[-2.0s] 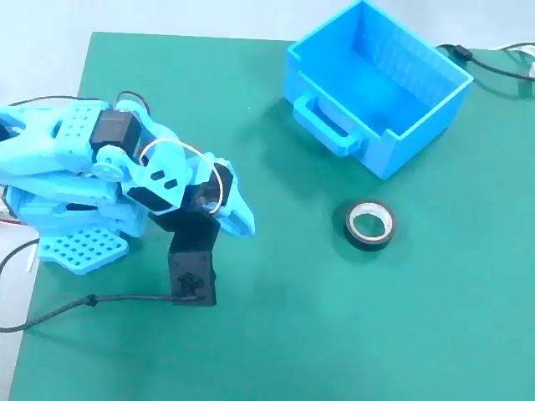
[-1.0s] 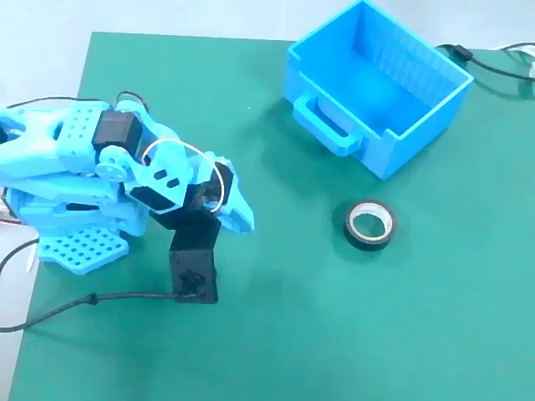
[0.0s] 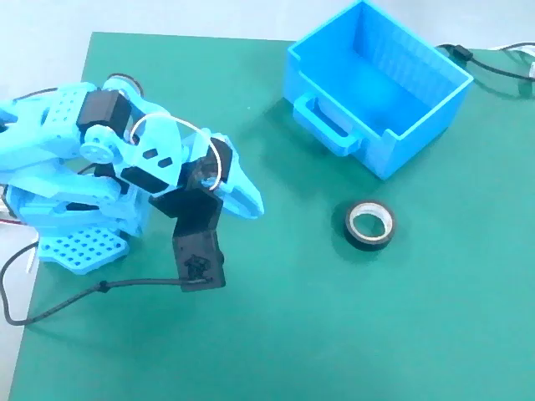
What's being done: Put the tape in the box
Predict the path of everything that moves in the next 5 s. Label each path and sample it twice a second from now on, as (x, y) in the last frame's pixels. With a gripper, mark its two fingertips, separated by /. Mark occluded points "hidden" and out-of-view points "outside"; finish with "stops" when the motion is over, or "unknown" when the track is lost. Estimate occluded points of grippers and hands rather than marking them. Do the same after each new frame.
black tape roll: (369, 225) (369, 225) (369, 225) (369, 225) (369, 225) (369, 225) (369, 225) (367, 226) (360, 227) (348, 228) (358, 204)
gripper: (259, 215)/(259, 215) (271, 202)/(272, 202) (295, 212)/(310, 212) (302, 205)/(329, 205) (320, 211)/(358, 211) (321, 223)/(357, 224) (314, 226)/(349, 227) (319, 231)/(352, 233) (316, 231)/(343, 232) (319, 232)/(321, 232) (311, 230)/(313, 230)

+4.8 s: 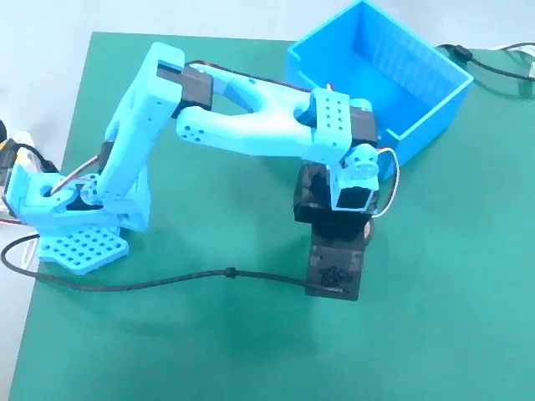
black tape roll: (348, 228) (374, 167) (401, 106) (407, 43) (406, 43) (392, 52) (384, 73) (377, 95) hidden hidden hidden
gripper: (317, 232)/(319, 232) (337, 215)/(340, 215) (383, 145)/(386, 144) (385, 64)/(387, 62) (384, 61)/(386, 60) (372, 70)/(374, 69) (370, 72)/(372, 71) (369, 71)/(380, 63) (371, 73)/(404, 53) (383, 70)/(418, 50) (384, 78)/(427, 57)

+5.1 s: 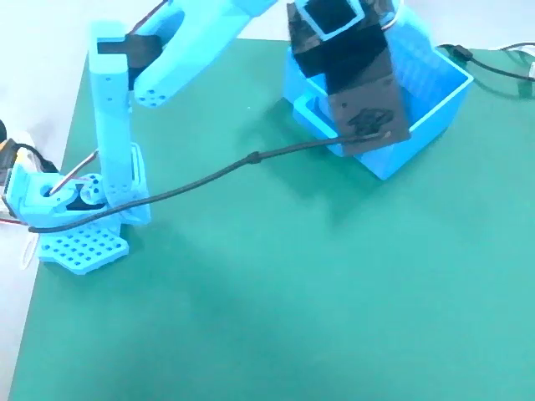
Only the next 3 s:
gripper: (375, 85)/(420, 65) (307, 73)/(350, 47) (254, 132)/(288, 111) (258, 202)/(285, 190) (250, 226)/(271, 221) (248, 240)/(249, 240) (249, 240)/(249, 240)

